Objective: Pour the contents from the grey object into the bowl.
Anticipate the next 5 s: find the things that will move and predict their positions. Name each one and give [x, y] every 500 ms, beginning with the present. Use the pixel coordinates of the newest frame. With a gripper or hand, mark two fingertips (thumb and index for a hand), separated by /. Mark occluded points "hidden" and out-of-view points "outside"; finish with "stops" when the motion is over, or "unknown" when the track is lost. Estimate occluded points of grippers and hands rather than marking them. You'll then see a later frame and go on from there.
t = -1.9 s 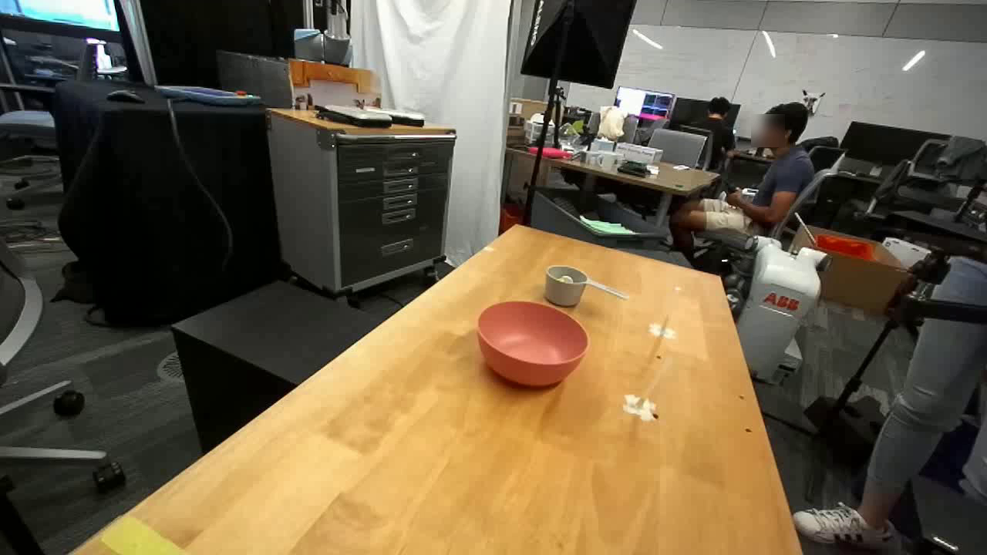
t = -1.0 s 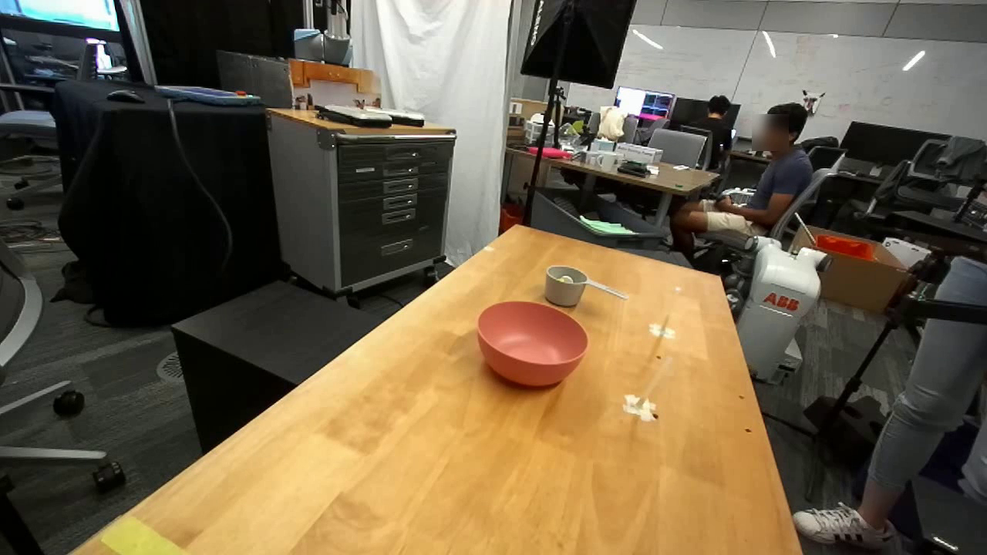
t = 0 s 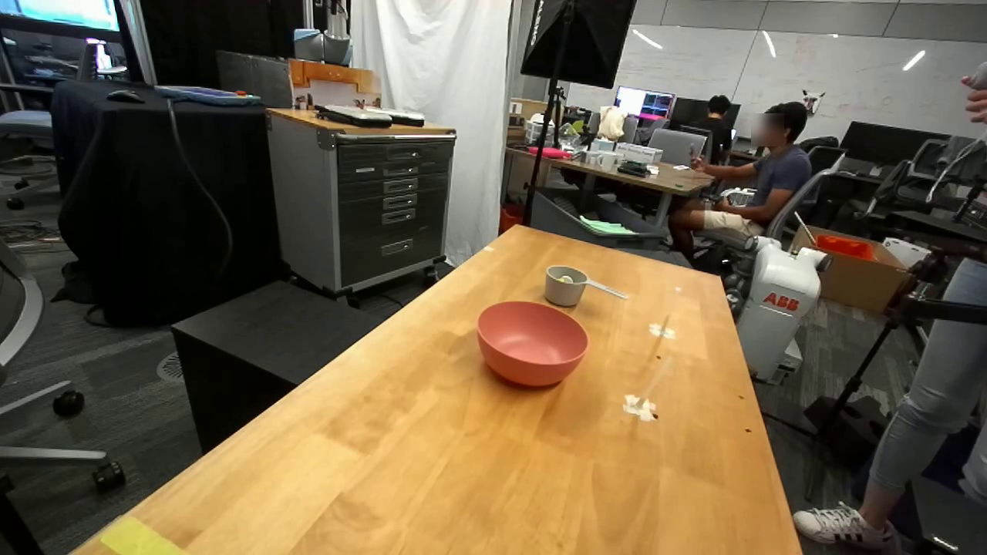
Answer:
operator's hand: [964, 79]/[967, 97] [917, 87]/[914, 102] [884, 95]/[873, 108] [857, 106]/[839, 119] [838, 129]/[818, 141] [828, 157]/[808, 167] [824, 183]/[803, 193] [823, 212]/[800, 221] [831, 234]/[808, 242] [836, 246]/[812, 253] [822, 252]/[799, 258]
gripper: outside [943, 118]/[937, 108] [847, 84]/[822, 66] [779, 59]/[745, 41] [731, 58]/[694, 44] [698, 92]/[662, 84] [673, 134]/[638, 130] [656, 172]/[623, 171] [638, 209]/[606, 210] [636, 244]/[608, 248] [643, 259]/[618, 266]

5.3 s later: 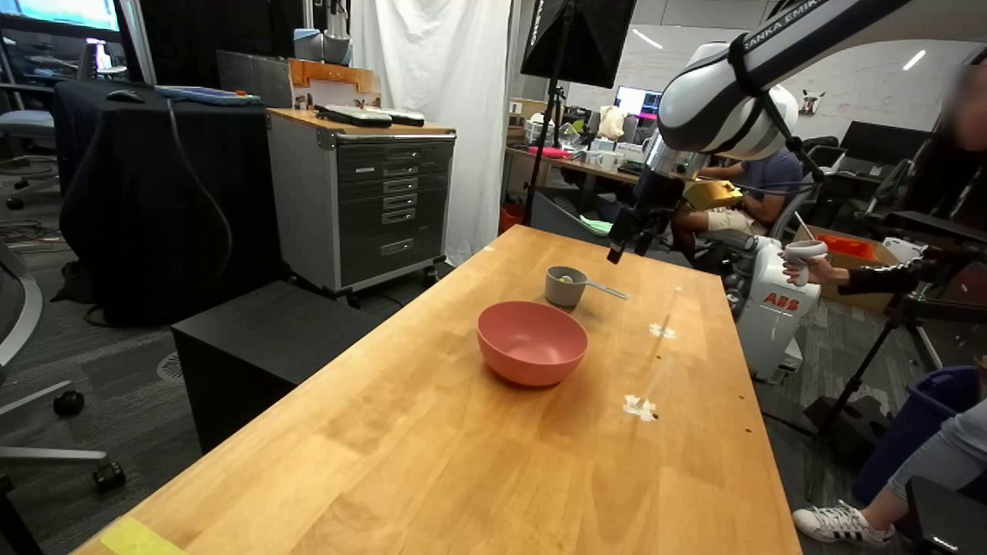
operator's hand: [807, 257]/[785, 262] [799, 274]/[777, 280] [808, 274]/[785, 281] [818, 262]/[795, 270] [833, 257]/[809, 266] [846, 258]/[821, 268] [840, 267]/[816, 276] [828, 272]/[805, 280] [817, 276]/[794, 283] stops
gripper: [639, 255]/[615, 263] [627, 263]/[602, 272] [619, 283]/[596, 295] [613, 287]/[591, 300] [610, 283]/[588, 296] [622, 281]/[601, 293] [634, 284]/[612, 296] [637, 285]/[615, 297] [634, 286]/[613, 298] [628, 288]/[607, 300] [618, 298]/[608, 304]

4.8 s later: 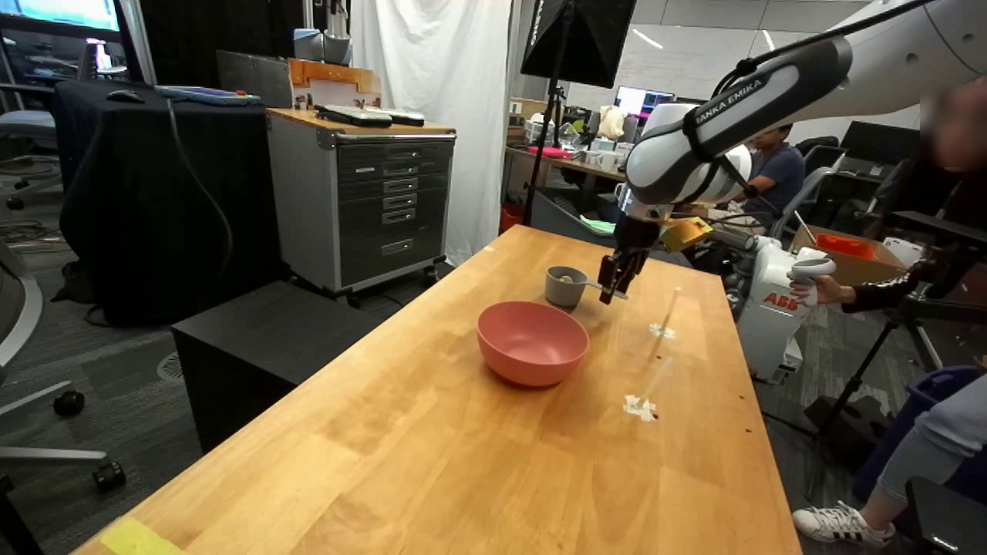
grey measuring cup: [569, 285] [572, 284] [570, 282] [567, 282] [565, 297] [566, 309] [580, 305] [594, 300] [584, 299] [572, 317] [562, 301]
yellow and white discs: [566, 282] [570, 281] [568, 279] [566, 279] [562, 295] [562, 307] [575, 302] [587, 295] [578, 295] [565, 317] [554, 299]
operator's hand: [814, 276]/[791, 284] [817, 273]/[794, 281] [835, 264]/[810, 272] [855, 253]/[829, 262] [883, 230]/[857, 237] [908, 210]/[883, 215] [918, 204]/[891, 206] [915, 205]/[890, 208] outside outside outside
gripper: [621, 295]/[607, 303] [615, 300]/[609, 303] [614, 299]/[609, 302] [611, 296]/[606, 299] [609, 316]/[604, 320] [616, 328]/[612, 334] [639, 319]/[635, 326] [656, 311]/[652, 319] [643, 313]/[638, 322] [632, 335]/[627, 346] [617, 322]/[610, 332]

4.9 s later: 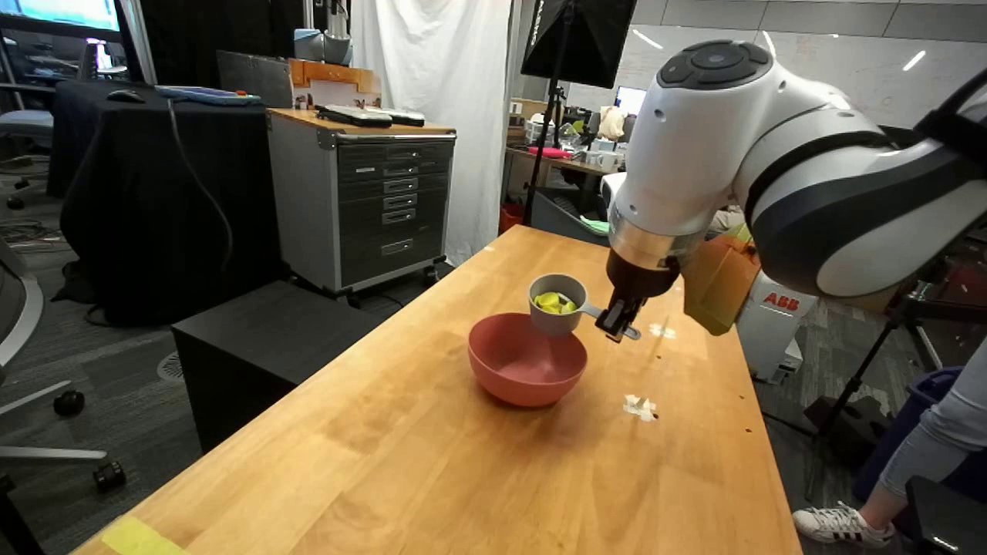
grey measuring cup: [563, 307] [556, 262] [571, 265] [581, 279] [585, 290] [589, 283] [592, 278] [588, 278] [584, 281] stops
yellow and white discs: [555, 305] [548, 261] [565, 266] [575, 281] [579, 293] [583, 286] [586, 281] [582, 282] [577, 286] [571, 291] [565, 289]
gripper: [620, 327]/[613, 337] [608, 287]/[600, 296] [626, 286]/[617, 297] [637, 308]/[629, 320] [640, 315]/[632, 327] [647, 309]/[639, 320] [649, 300]/[641, 312] [645, 297]/[637, 309] [641, 308]/[633, 320] stops

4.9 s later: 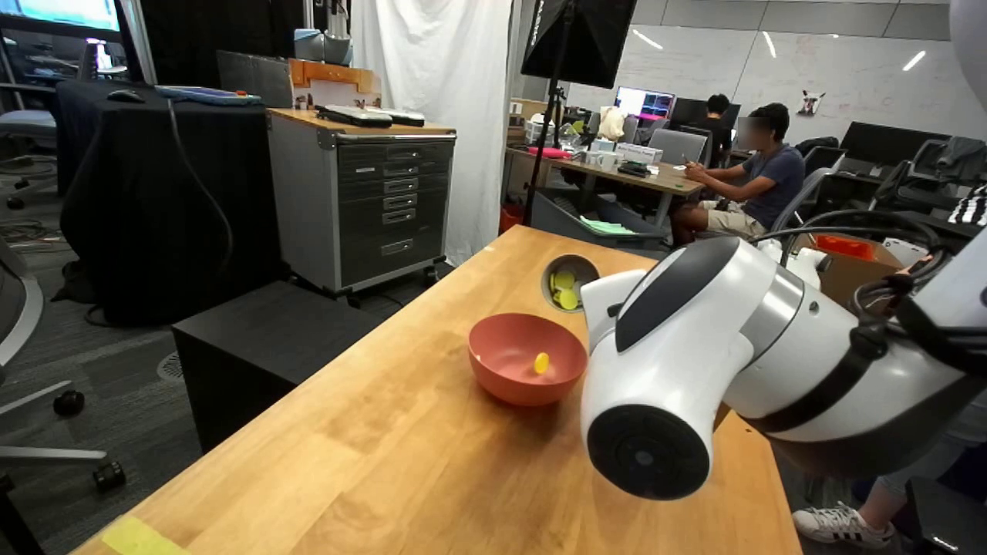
grey measuring cup: [577, 285] [579, 282] [582, 281] [583, 285] [581, 280] [579, 270] [578, 263] [577, 257] [577, 249] [580, 241] [579, 236]
yellow and white discs: [564, 290] [568, 285] [573, 284] [574, 288] [571, 282] [568, 275] [554, 300] [534, 342] [524, 362] stops
gripper: [634, 307]/[627, 320] [636, 302]/[629, 314] [641, 299]/[633, 311] [643, 305]/[636, 317] [641, 298]/[634, 310] [639, 285]/[632, 297] [639, 285]/[633, 296] [639, 276]/[633, 287] [642, 262]/[635, 273] [645, 257]/[638, 267] [645, 248]/[639, 258]

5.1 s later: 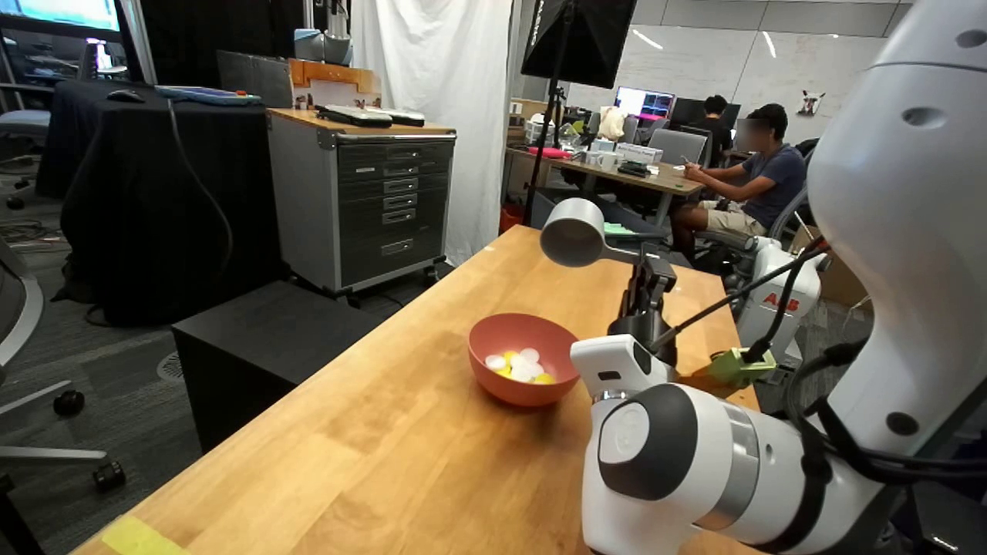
grey measuring cup: [578, 234] [579, 238] [585, 222] [602, 234] [624, 245] [654, 254] [685, 264] [665, 291] [657, 266] [652, 235] [635, 222]
operator's hand: outside outside outside outside [929, 184]/[910, 198] [920, 191]/[901, 204] [911, 197]/[891, 210] outside [881, 206]/[857, 214] [862, 215]/[838, 224] [853, 227]/[830, 236]
gripper: [645, 248]/[639, 258] [642, 253]/[637, 263] [647, 239]/[640, 249] [660, 244]/[653, 256] [682, 264]/[674, 276] [730, 253]/[723, 264] [746, 285]/[740, 292] [725, 324]/[722, 329] [736, 278]/[734, 281] [713, 247]/[709, 248] [670, 254]/[663, 254]

